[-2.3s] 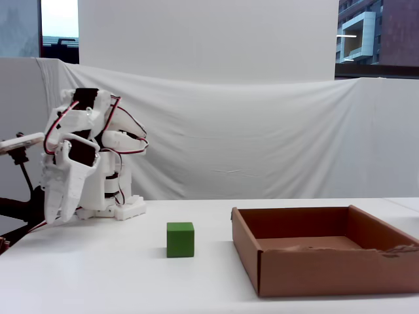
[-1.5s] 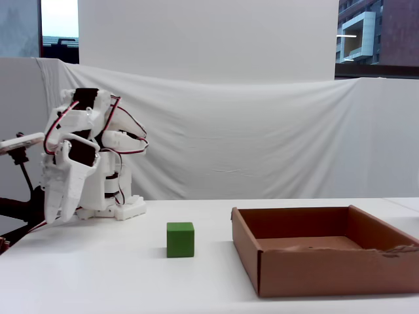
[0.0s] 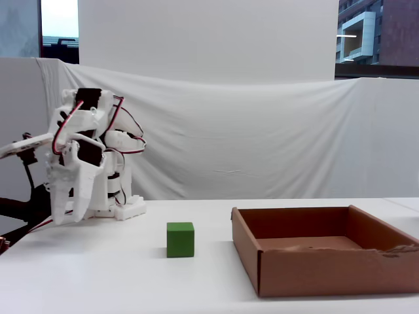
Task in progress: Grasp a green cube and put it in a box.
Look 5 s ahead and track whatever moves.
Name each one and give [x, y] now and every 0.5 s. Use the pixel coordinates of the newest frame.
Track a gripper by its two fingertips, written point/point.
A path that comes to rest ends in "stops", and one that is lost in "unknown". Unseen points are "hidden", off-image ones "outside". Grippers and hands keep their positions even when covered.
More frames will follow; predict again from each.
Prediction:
gripper: [58, 223]/[77, 220] [79, 212]/[110, 210] [103, 209]/[140, 207] [128, 213]/[165, 210] [146, 219]/[184, 216] [159, 225]/[196, 222] [163, 227]/[199, 223] [159, 228]/[204, 221] [159, 235]/[206, 228] [157, 239]/[203, 232] [156, 241]/[199, 235]

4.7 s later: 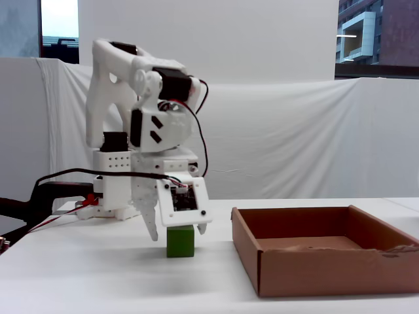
green cube: [180, 239] [180, 240] [177, 240] [173, 240] [173, 235] [177, 215] [197, 192] [227, 189] [255, 187] [263, 200] [266, 215]
gripper: [156, 240]/[202, 234] [156, 241]/[198, 236] [156, 240]/[193, 237] [156, 241]/[188, 239] [156, 236]/[188, 233] [161, 217]/[193, 213] [182, 194]/[211, 188] [211, 192]/[240, 186] [240, 190]/[268, 184] [248, 203]/[276, 197] [251, 217]/[278, 211]

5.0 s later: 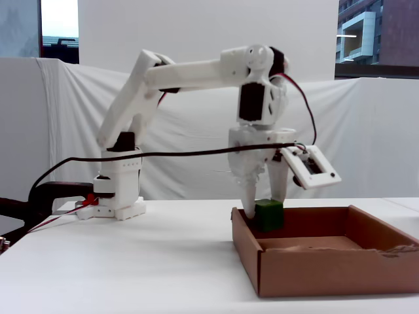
green cube: [266, 215] [267, 222] [268, 229] [268, 233] stops
gripper: [251, 217]/[278, 211] [252, 224]/[278, 218] [254, 226]/[280, 220] [256, 208]/[283, 203] [214, 171]/[246, 168] [124, 157]/[158, 155] [81, 185]/[108, 187] [69, 210]/[88, 212] [56, 221]/[73, 220] [53, 224]/[70, 222] [53, 224]/[70, 222]

